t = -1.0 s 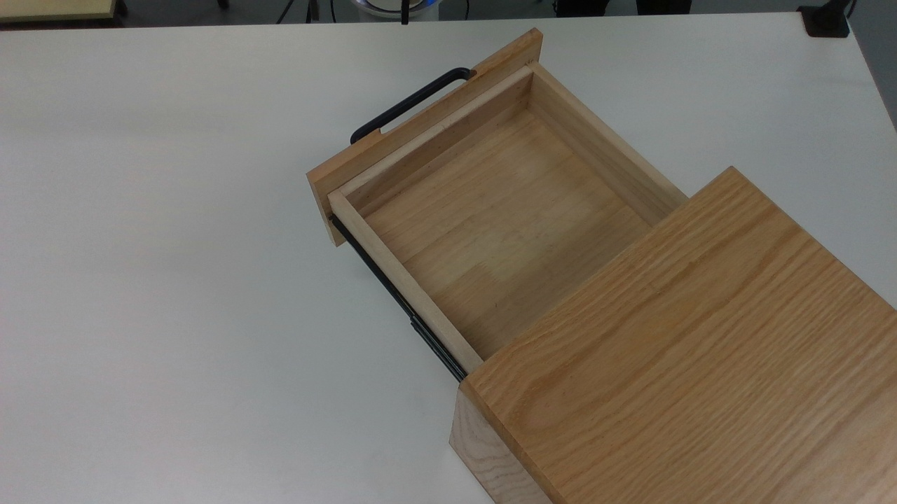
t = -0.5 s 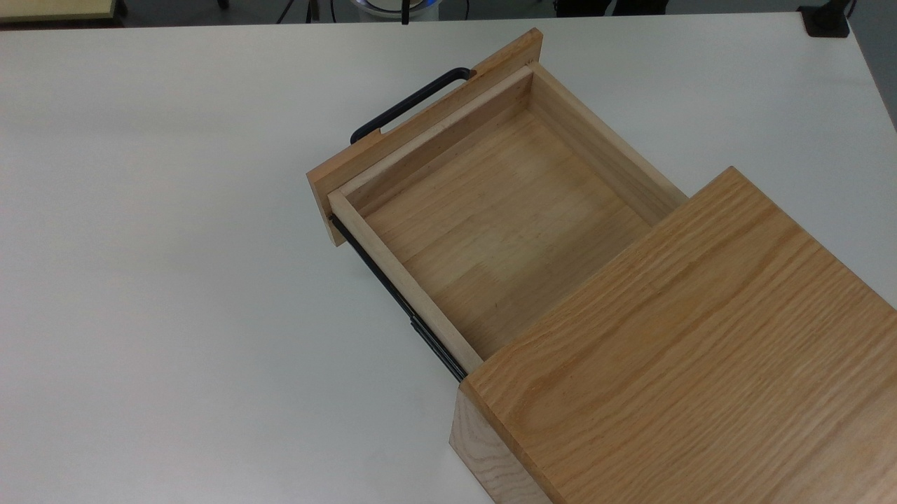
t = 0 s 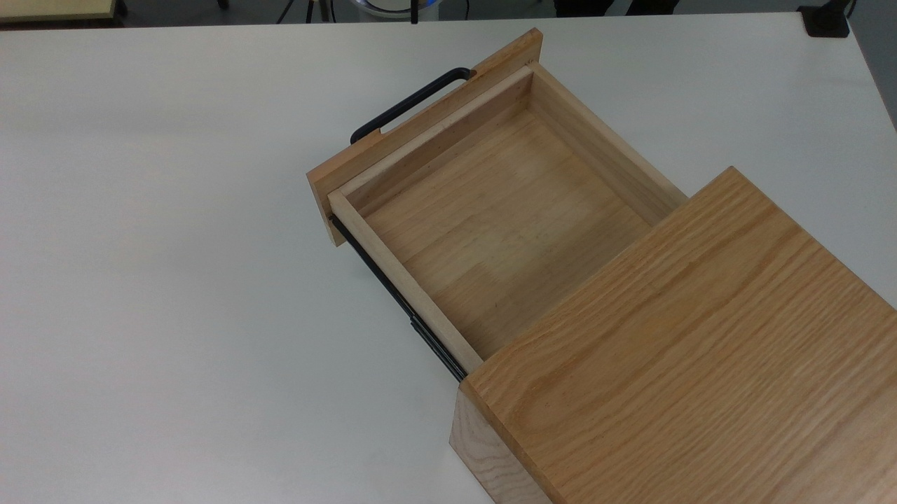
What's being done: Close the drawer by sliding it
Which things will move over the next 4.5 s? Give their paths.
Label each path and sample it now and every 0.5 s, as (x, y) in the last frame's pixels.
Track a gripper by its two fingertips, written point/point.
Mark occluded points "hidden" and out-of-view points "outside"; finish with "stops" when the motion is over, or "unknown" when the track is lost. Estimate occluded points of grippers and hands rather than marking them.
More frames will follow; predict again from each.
wooden drawer with black handle: (505, 221) (505, 221) (511, 230) (583, 301) (667, 385) (685, 404) stops
gripper: (335, 21)/(414, 24) (338, 38)/(414, 26) (387, 132)/(404, 128) (454, 193)/(455, 193) (525, 273)/(525, 273) (546, 294)/(548, 294) (452, 201)/(500, 218) outside/(450, 20) outside outside

